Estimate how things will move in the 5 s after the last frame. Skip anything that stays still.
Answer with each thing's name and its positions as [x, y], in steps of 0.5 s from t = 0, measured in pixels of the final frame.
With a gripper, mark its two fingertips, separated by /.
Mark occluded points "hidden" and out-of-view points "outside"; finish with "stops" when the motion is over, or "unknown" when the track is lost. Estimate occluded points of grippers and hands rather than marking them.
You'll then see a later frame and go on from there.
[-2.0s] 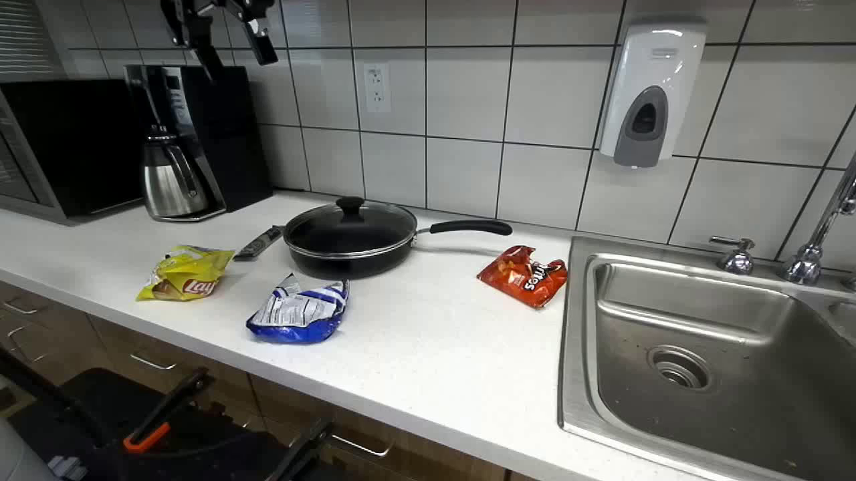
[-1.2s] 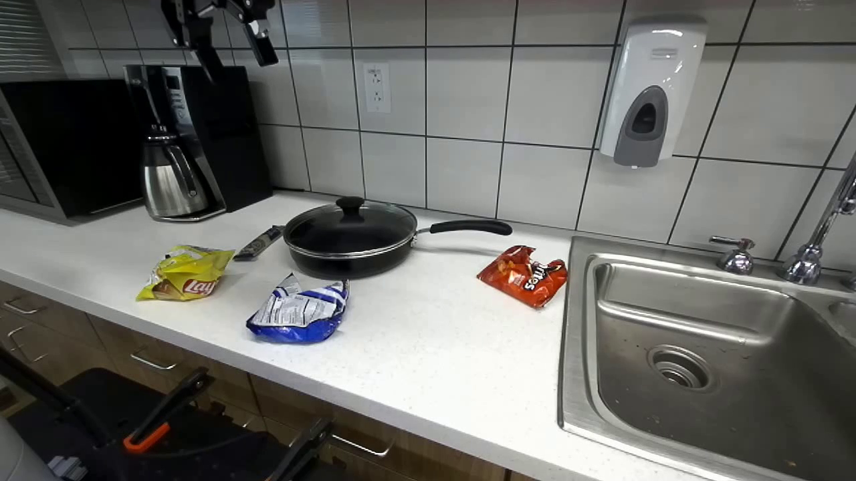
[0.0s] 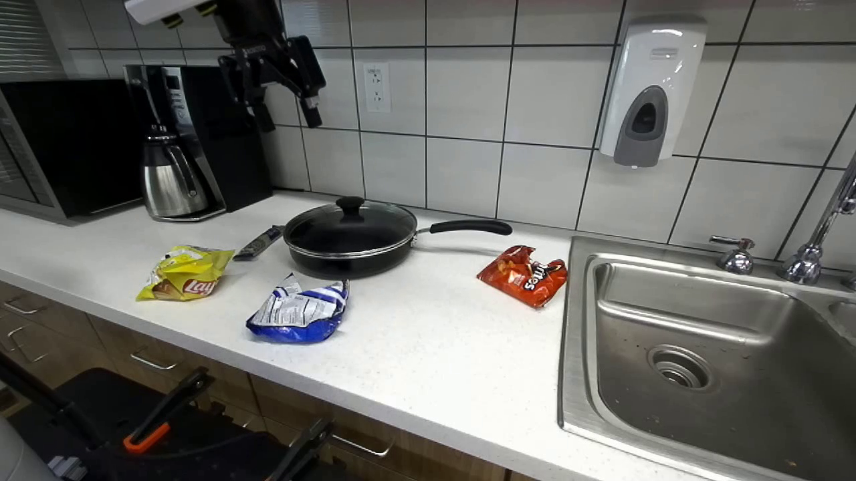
gripper: [317, 125]/[271, 131] [328, 145]/[284, 150] [336, 163]/[296, 166] [343, 177]/[305, 178] [350, 189]/[313, 188] [352, 196]/[317, 193] [357, 200]/[324, 196] [362, 204]/[329, 200] [365, 206]/[332, 202] [365, 209]/[336, 205] [363, 211]/[341, 208]

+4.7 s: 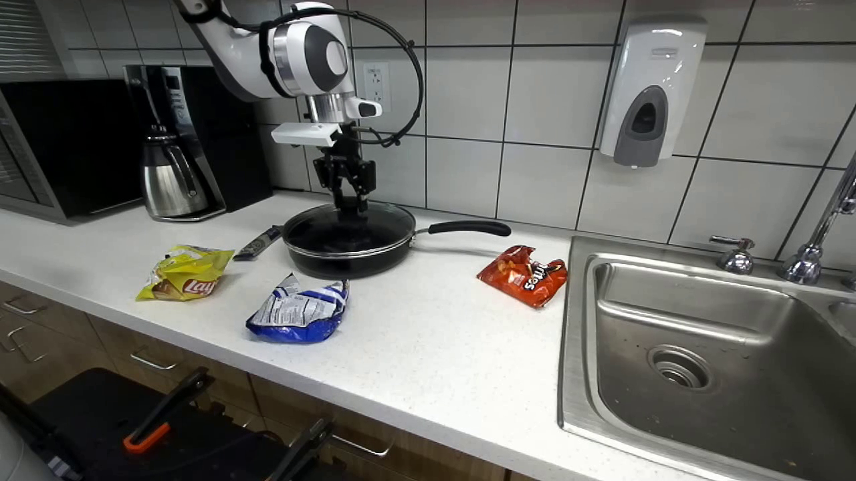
glass pan lid with black knob: [349, 228] [349, 228] [351, 225] [353, 220] [355, 216] [364, 220] [373, 225] [387, 243] [401, 262] [411, 281] [419, 300]
gripper: [363, 211]/[341, 208] [364, 211]/[342, 208] [367, 204]/[345, 201] [371, 195]/[349, 192] [370, 195]/[350, 191] [374, 199]/[354, 194] [386, 203]/[367, 198] [404, 218]/[386, 210] [419, 237]/[401, 227] [423, 258]/[406, 246] [434, 275]/[418, 260]

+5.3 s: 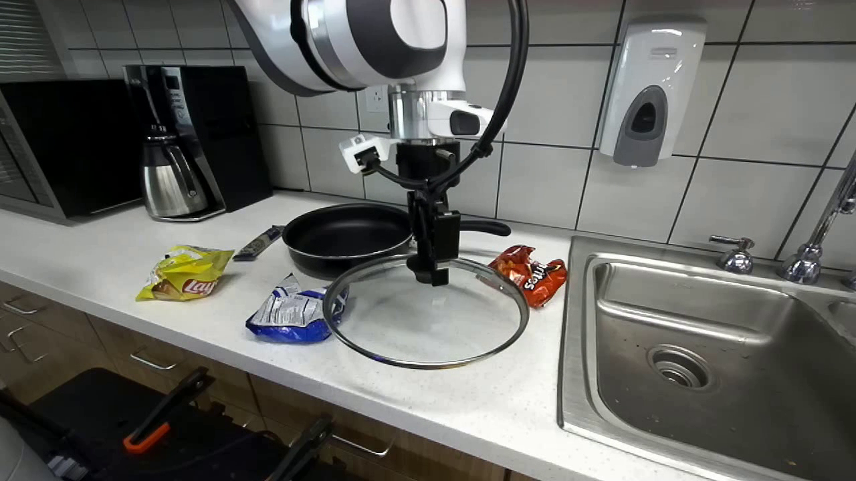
glass pan lid with black knob: [425, 310] [430, 324] [434, 333] [438, 333] [443, 334] stops
gripper: [441, 284]/[426, 268] [444, 302]/[431, 284] [449, 311]/[437, 293] [454, 315]/[443, 297] [455, 313]/[443, 296] [453, 314]/[443, 297] [450, 319]/[442, 300] [452, 321]/[445, 299] [463, 314]/[453, 285] [492, 292]/[480, 264] [511, 281]/[497, 254]

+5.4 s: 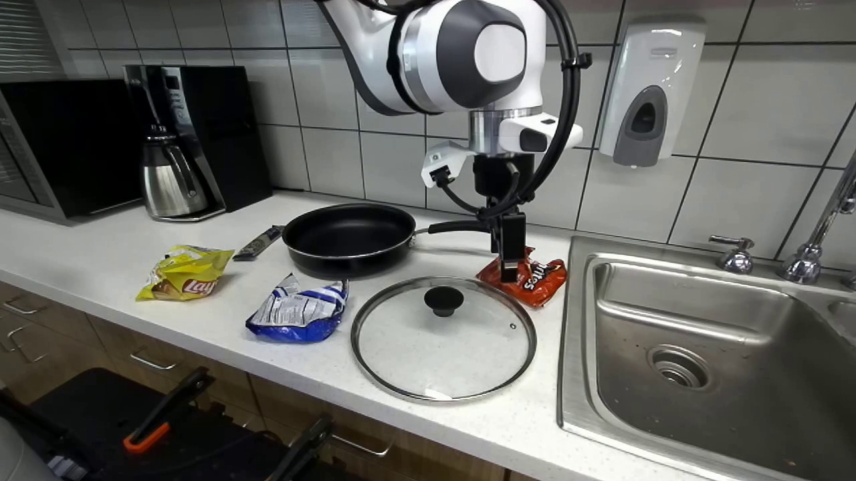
red Doritos chip bag: [524, 275] [524, 275] [524, 275] [524, 274] [525, 273] [526, 276] [526, 275] [526, 274] [534, 269] [526, 257] [496, 245]
gripper: [511, 282]/[497, 255] [516, 280]/[502, 252] [524, 279]/[513, 251] [532, 278]/[520, 252] [531, 281]/[520, 256] [532, 280]/[520, 256] [529, 278]/[524, 268] [527, 274]/[527, 274] [538, 272]/[538, 272] [539, 256]/[539, 256] [509, 243]/[509, 243]

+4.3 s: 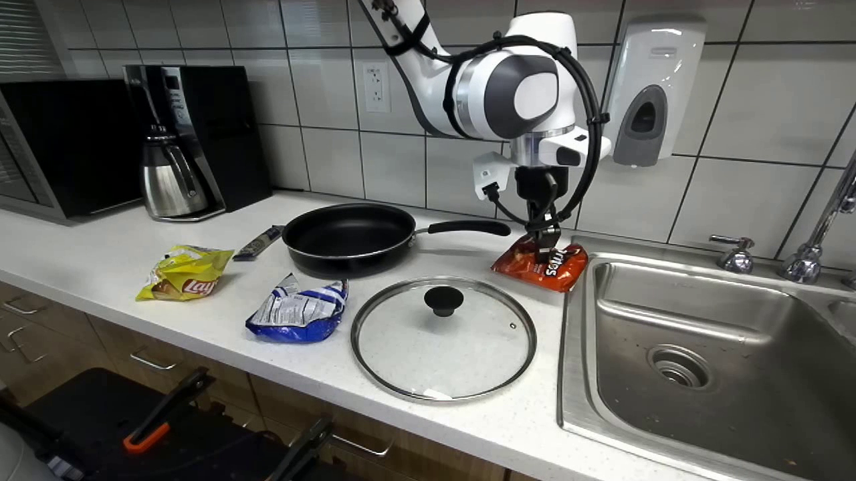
red Doritos chip bag: [540, 263] [510, 251] [480, 239] [447, 231] [410, 225] [374, 220] [360, 224] [357, 233] [354, 242] stops
gripper: [543, 264]/[543, 264] [526, 248]/[526, 248] [488, 239]/[488, 238] [447, 223]/[447, 223] [409, 214]/[409, 213] [375, 213]/[375, 213] [357, 226]/[357, 226] [356, 239]/[356, 239] [359, 249]/[358, 249] [367, 254]/[357, 248] [373, 245]/[350, 234]

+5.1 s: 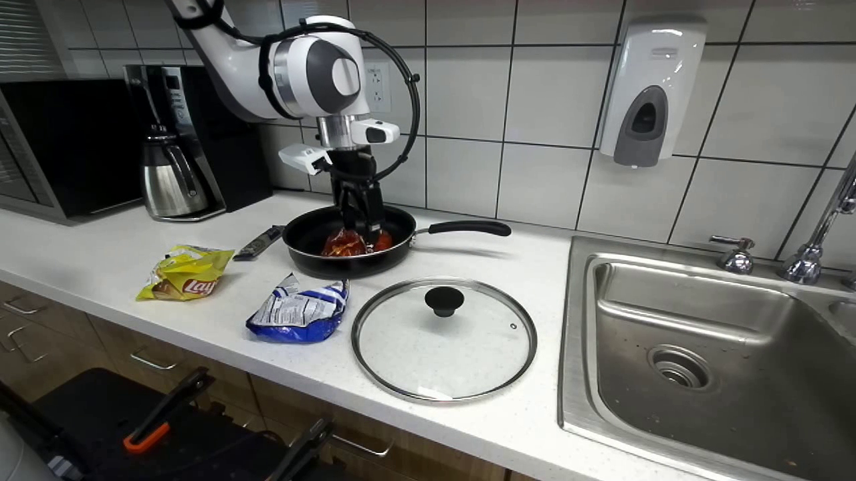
gripper: [374, 242]/[350, 230] [372, 238]/[348, 227] [372, 239]/[348, 228] [364, 240]/[341, 226] [352, 248]/[327, 231] [340, 252]/[314, 234] [330, 265]/[305, 245] [321, 281]/[298, 258] [313, 295]/[290, 272] [308, 308]/[289, 282] [312, 317]/[295, 292]

